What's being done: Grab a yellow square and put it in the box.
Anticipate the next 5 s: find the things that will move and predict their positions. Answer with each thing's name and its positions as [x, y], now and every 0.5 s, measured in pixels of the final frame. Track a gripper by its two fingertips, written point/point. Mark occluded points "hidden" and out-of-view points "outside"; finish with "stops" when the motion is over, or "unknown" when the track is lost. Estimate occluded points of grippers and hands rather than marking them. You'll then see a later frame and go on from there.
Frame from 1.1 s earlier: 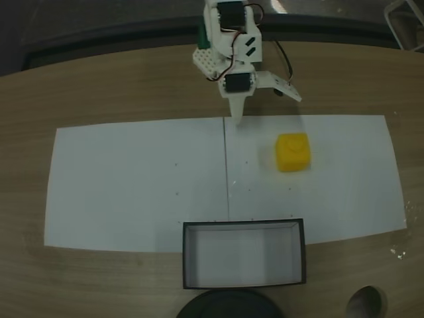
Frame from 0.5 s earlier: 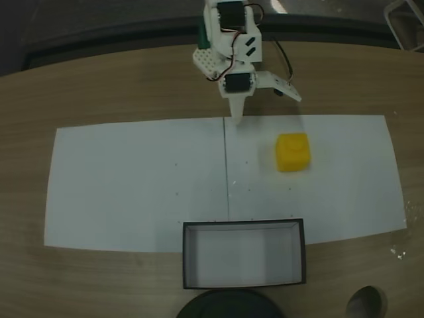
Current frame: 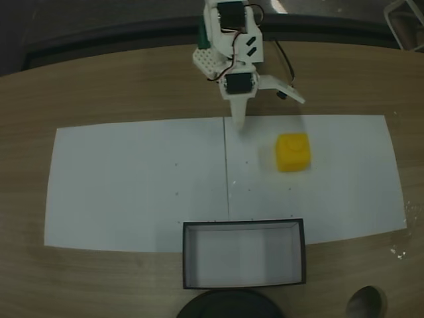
yellow block: [293, 152] [293, 152] [293, 152] [293, 152] [292, 152] [291, 151] [301, 176] [298, 218] [229, 255] [236, 261] [224, 264]
white robot gripper: [239, 131]/[238, 125] [267, 120]/[259, 118] [304, 115]/[280, 109] [314, 135]/[282, 115] [317, 145]/[287, 122] [302, 156]/[287, 134] [305, 186]/[295, 167] [299, 229]/[289, 212] [225, 267]/[227, 244] [247, 256]/[245, 228] [280, 168]/[275, 163]

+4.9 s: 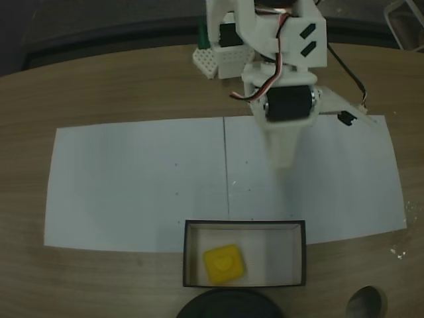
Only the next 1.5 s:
white robot gripper: [283, 172]/[278, 166] [266, 153]/[263, 148] [250, 133]/[248, 129] [237, 118]/[236, 114]

